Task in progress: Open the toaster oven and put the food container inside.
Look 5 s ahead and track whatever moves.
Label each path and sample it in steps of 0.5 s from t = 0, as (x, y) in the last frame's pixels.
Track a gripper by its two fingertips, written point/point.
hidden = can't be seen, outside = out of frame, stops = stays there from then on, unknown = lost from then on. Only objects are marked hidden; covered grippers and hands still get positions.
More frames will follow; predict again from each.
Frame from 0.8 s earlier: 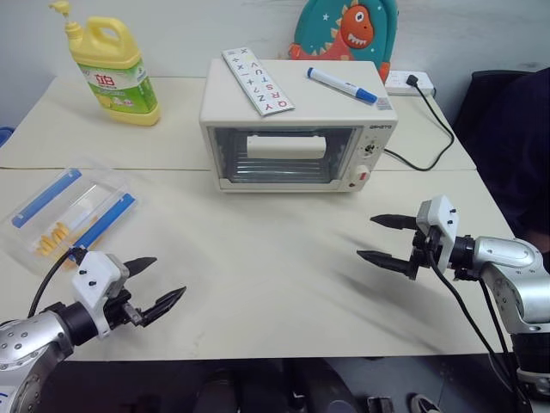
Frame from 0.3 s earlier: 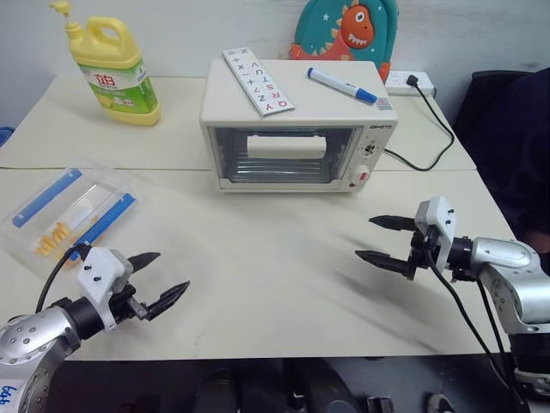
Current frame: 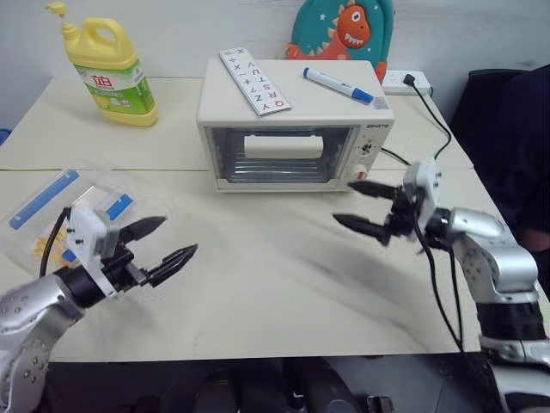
glass toaster oven door with white handle: (282, 157) (282, 157) (280, 181) (282, 200) (283, 220) stops
clear food container with blue clips: (71, 216) (71, 216) (71, 216) (71, 216) (71, 216) (71, 216) (71, 216) (73, 214) (77, 210) (88, 212) (204, 207)
left gripper: (167, 218)/(198, 245) (173, 168)/(205, 201) (211, 129)/(226, 148) (211, 178)/(219, 190) (210, 228)/(212, 232) (125, 254)/(132, 256) (29, 248)/(37, 254) (20, 231)/(25, 238) (50, 221)/(54, 225) (48, 226)/(52, 231) (161, 197)/(163, 202)
right gripper: (347, 184)/(333, 215) (316, 155)/(297, 182) (311, 194)/(297, 228) (325, 194)/(316, 235) (339, 194)/(336, 242) (315, 185)/(320, 233) (296, 181)/(307, 227) (295, 186)/(304, 234) (301, 193)/(304, 243) (328, 190)/(327, 236) (363, 200)/(356, 243)

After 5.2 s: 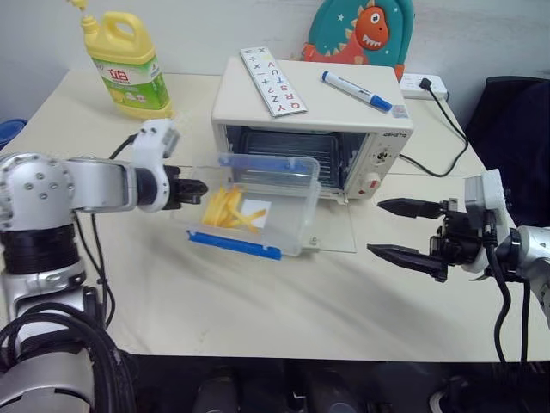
glass toaster oven door with white handle: (284, 224) (284, 224) (284, 224) (284, 224) (284, 224) (284, 224) (284, 224) (284, 224) (284, 224) (284, 220) (288, 206)
clear food container with blue clips: (250, 205) (289, 207) (284, 206) (287, 189) (290, 166) (293, 162) (296, 158) stops
left gripper: (206, 186)/(208, 190) (256, 171)/(257, 176) (200, 121)/(204, 125) (234, 185)/(237, 189) (275, 190)/(277, 194) (271, 186)/(273, 190) (268, 182)/(269, 186) (259, 176)/(262, 183) (214, 175)/(221, 201) (159, 167)/(163, 217) (158, 161)/(163, 211)
right gripper: (376, 204)/(367, 246) (381, 202)/(365, 242) (370, 225)/(364, 243) (340, 226)/(338, 232) (315, 199)/(315, 202) (318, 205)/(317, 208) (321, 211)/(320, 213) (333, 236)/(332, 238) (355, 274)/(354, 276) (346, 264)/(342, 269) (346, 222)/(336, 236)

